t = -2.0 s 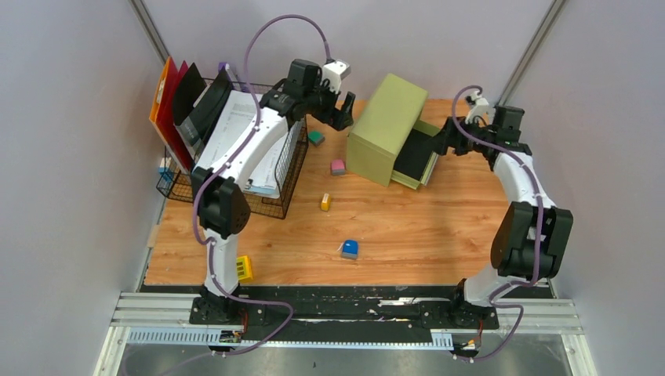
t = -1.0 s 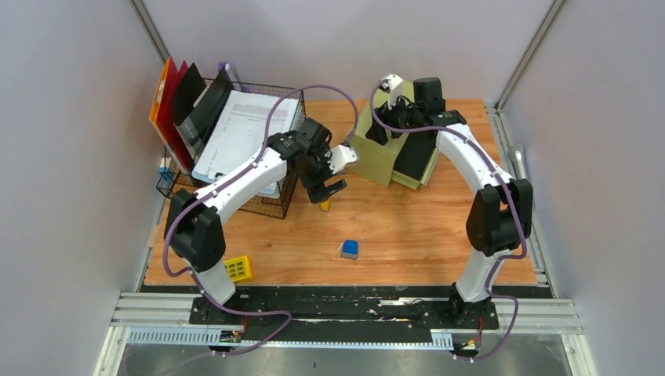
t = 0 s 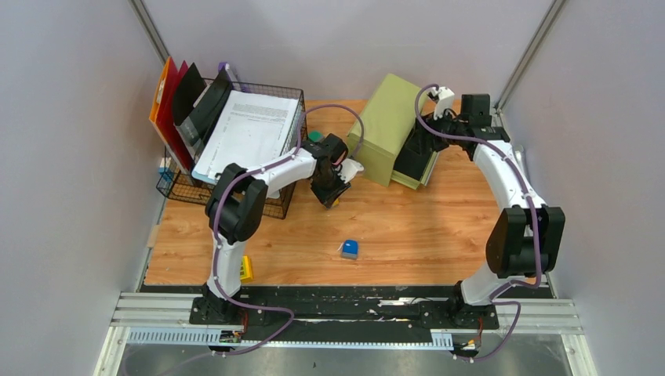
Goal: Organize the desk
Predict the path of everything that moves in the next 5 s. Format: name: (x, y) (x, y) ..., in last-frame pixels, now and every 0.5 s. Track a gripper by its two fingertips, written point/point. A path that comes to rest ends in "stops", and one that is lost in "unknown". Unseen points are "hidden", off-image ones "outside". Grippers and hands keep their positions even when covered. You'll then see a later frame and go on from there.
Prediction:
small yellow block: (332, 201) (392, 170) (406, 203) (403, 229) (398, 238) hidden hidden hidden (407, 166) hidden hidden
robot's left gripper: (326, 203)/(330, 208) (376, 182)/(378, 188) (419, 143)/(424, 152) (415, 131)/(426, 148) (327, 107)/(349, 126) (311, 123)/(334, 140) (309, 120)/(332, 137) (308, 118)/(331, 136) (307, 118)/(330, 137) (299, 113)/(323, 133) (291, 117)/(316, 137)
robot's right gripper: (407, 145)/(423, 139) (440, 136)/(459, 133) (468, 135)/(489, 136) (446, 154)/(465, 150) (397, 234)/(408, 213) (392, 248)/(399, 227) (396, 232)/(402, 218) (416, 163)/(428, 150) (408, 158)/(430, 140) (364, 209)/(372, 181) (349, 259)/(348, 231)

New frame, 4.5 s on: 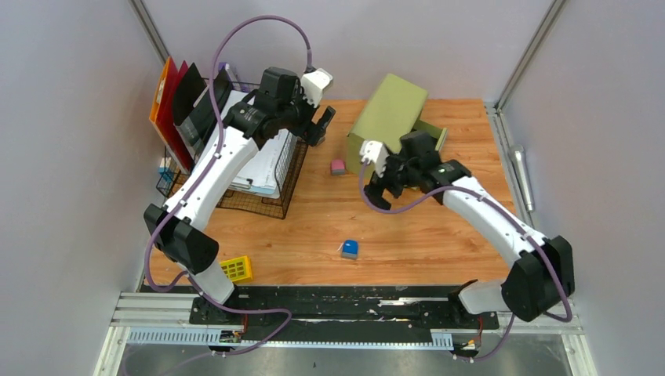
small blue block: (350, 249) hidden hidden hidden hidden hidden (412, 151) (412, 151) hidden (412, 151) (413, 149)
robot's left gripper: (300, 113)/(324, 133) (291, 117)/(316, 137) (291, 116)/(315, 136) (291, 115)/(316, 135) (295, 117)/(319, 137) (297, 117)/(320, 138) (297, 119)/(321, 139) (295, 121)/(319, 139) (271, 95)/(301, 110) stops
robot's right gripper: (367, 202)/(377, 174) (348, 257)/(348, 229) (350, 255)/(350, 241) (366, 221)/(371, 207) (421, 150)/(434, 140) (436, 142)/(449, 136) (424, 139)/(447, 128) (383, 148)/(400, 127) (333, 170)/(342, 145) (326, 176)/(331, 151) (335, 177)/(337, 152)

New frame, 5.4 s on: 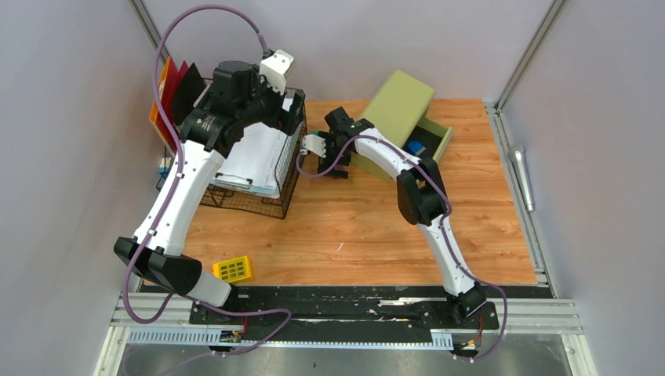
small pink block: (340, 167) (340, 167) hidden hidden (394, 134) (421, 137) (432, 143) stops
robot's right gripper: (338, 177)/(339, 152) (340, 178)/(338, 161) (340, 188)/(340, 176) (345, 175)/(347, 160) (391, 137)/(400, 125) (423, 130)/(435, 121) (423, 134)/(445, 121) (399, 115)/(421, 98) (323, 133)/(336, 110) (316, 150)/(328, 130) (313, 138)/(327, 119)

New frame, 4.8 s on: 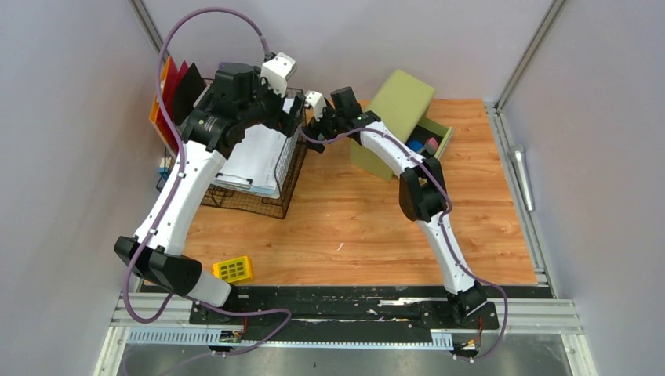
small blue block: (415, 149) hidden hidden hidden (439, 152) stops
small pink block: (430, 145) (435, 142) (442, 142) (452, 146) stops
olive green drawer cabinet: (393, 125) (396, 125) (403, 127) (412, 129) stops
green drawer with black lining: (423, 152) (426, 150) (434, 151) (443, 154) stops
robot's right gripper: (311, 146)/(324, 127) (334, 122)/(350, 103) (352, 118)/(368, 99) (358, 120)/(375, 102) (321, 131)/(337, 113) (318, 138)/(335, 123) (315, 142)/(330, 129) (313, 145)/(325, 130) (311, 149)/(321, 132) (314, 144)/(320, 133) (314, 144)/(320, 134)

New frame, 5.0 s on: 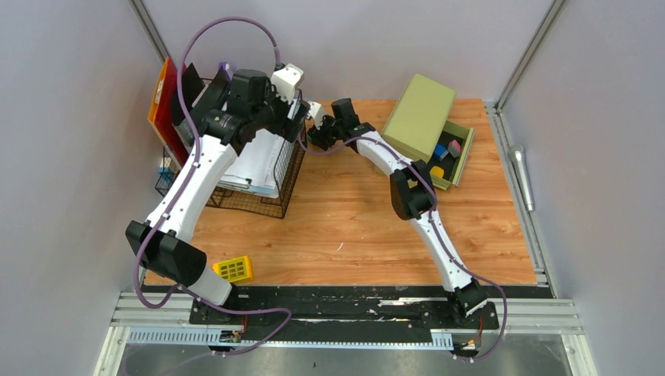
small teal block: hidden hidden hidden hidden hidden (382, 111) (446, 127) (445, 161) stops
robot's left gripper: (276, 109)/(302, 126) (275, 109)/(302, 126) (277, 110)/(303, 127) (277, 110)/(304, 127) (275, 107)/(302, 124) (282, 96)/(309, 113) (285, 97)/(311, 114) (285, 101)/(311, 118) (287, 102)/(312, 119) (290, 106)/(315, 122) (292, 108)/(316, 125)
robot's right gripper: (314, 144)/(319, 134) (321, 159)/(326, 150) (331, 182)/(340, 168) (330, 181)/(339, 167) (332, 184)/(337, 175) (374, 124)/(383, 113) (448, 138)/(460, 135) (437, 160)/(458, 157) (461, 151)/(484, 155) (473, 157)/(483, 160) (462, 163)/(468, 165)

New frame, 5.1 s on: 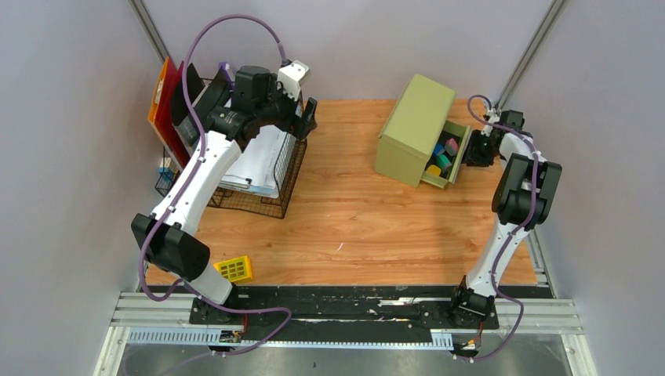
olive green drawer cabinet: (415, 130) (409, 128) (407, 127) (402, 126) (381, 120) (376, 115) stops
green drawer with black lining: (444, 154) hidden hidden hidden (384, 139) (375, 135) stops
robot's left gripper: (292, 108)/(316, 125) (293, 110)/(317, 125) (293, 114)/(317, 129) (293, 115)/(317, 130) (290, 115)/(314, 131) (285, 114)/(310, 131) (284, 113)/(309, 130) (280, 118)/(305, 131) (298, 117)/(306, 120) (303, 102)/(307, 103) (294, 97)/(321, 102)
robot's right gripper: (460, 162)/(465, 163) (425, 151)/(430, 153) (425, 159)/(430, 161) (405, 164)/(410, 163) (357, 155)/(362, 152) (352, 151)/(360, 146) (397, 126)/(415, 119) (421, 120)/(441, 117) (425, 120)/(446, 118) (425, 122)/(445, 119) (420, 129)/(440, 127)

